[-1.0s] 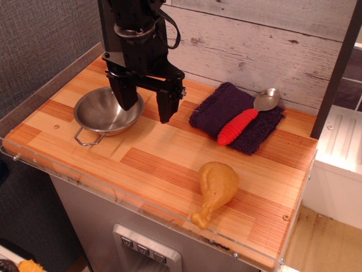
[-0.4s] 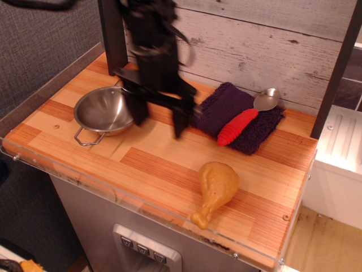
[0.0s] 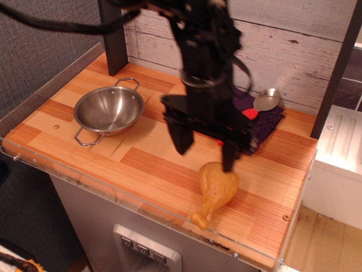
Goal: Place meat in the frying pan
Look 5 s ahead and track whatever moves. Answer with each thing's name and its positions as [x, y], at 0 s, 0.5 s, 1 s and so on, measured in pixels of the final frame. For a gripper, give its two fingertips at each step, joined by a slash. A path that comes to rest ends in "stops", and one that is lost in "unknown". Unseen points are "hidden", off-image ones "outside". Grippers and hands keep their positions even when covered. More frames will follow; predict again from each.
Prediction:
toy chicken drumstick: [216, 190] [216, 190] [216, 190] [224, 193] [240, 198] [248, 210] [249, 215] [252, 219] [248, 210] [252, 219] [253, 216]
black robot gripper: [182, 154]/[227, 171] [180, 184]/[226, 205] [174, 206]/[219, 227] [193, 218]/[224, 234] [189, 212]/[198, 215] [175, 171]/[184, 176] [175, 176]/[197, 192] [186, 184]/[214, 216] [180, 181]/[210, 216] [187, 184]/[216, 220] [203, 199]/[230, 236]

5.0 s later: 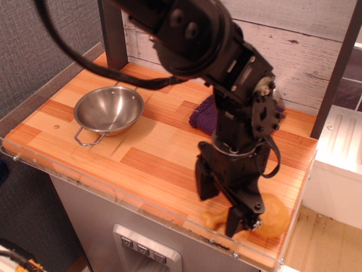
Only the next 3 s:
toy chicken drumstick: [253, 216] [265, 190] [259, 193] [202, 117] [112, 84] [97, 92] [104, 115]
black robot gripper: [203, 199]/[230, 236] [213, 195]/[232, 218] [205, 203]/[219, 219] [150, 142]/[167, 152] [79, 118]/[98, 121] [60, 119]/[83, 122] [54, 113]/[94, 120]

